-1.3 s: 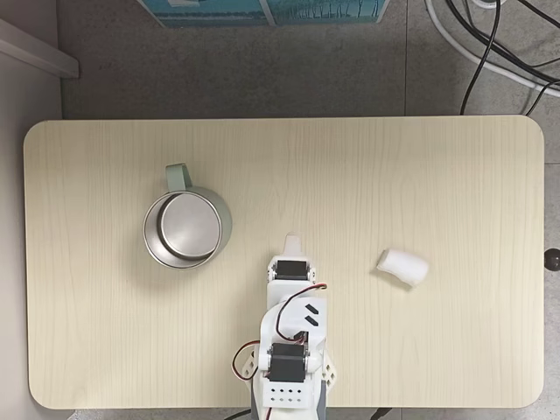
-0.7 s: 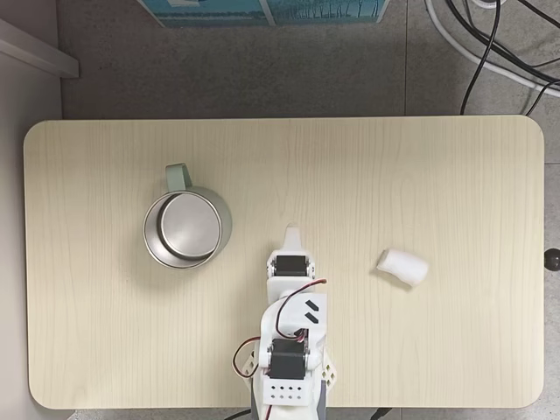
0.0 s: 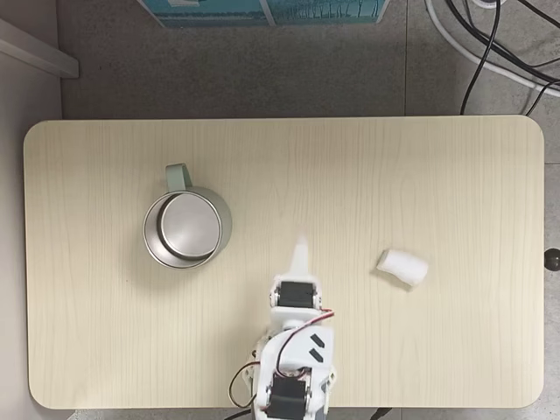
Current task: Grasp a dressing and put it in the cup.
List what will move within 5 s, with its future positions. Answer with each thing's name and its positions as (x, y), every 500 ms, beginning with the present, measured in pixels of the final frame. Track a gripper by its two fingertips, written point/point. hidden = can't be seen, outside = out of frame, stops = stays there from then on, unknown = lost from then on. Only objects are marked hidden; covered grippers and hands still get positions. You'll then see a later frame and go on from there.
white rolled gauze dressing: (403, 267) (403, 267) (403, 267) (403, 267) (402, 272) hidden hidden (185, 218) (185, 225) (186, 231) (186, 235)
white robot gripper: (303, 234)/(300, 260) (347, 233)/(340, 269) (392, 232)/(380, 277) (404, 237)/(396, 282) (402, 258)/(395, 282) (395, 271)/(389, 290) (287, 242)/(288, 260) (178, 211)/(188, 230) (168, 206)/(187, 235) (159, 201)/(185, 240) (154, 198)/(185, 242)

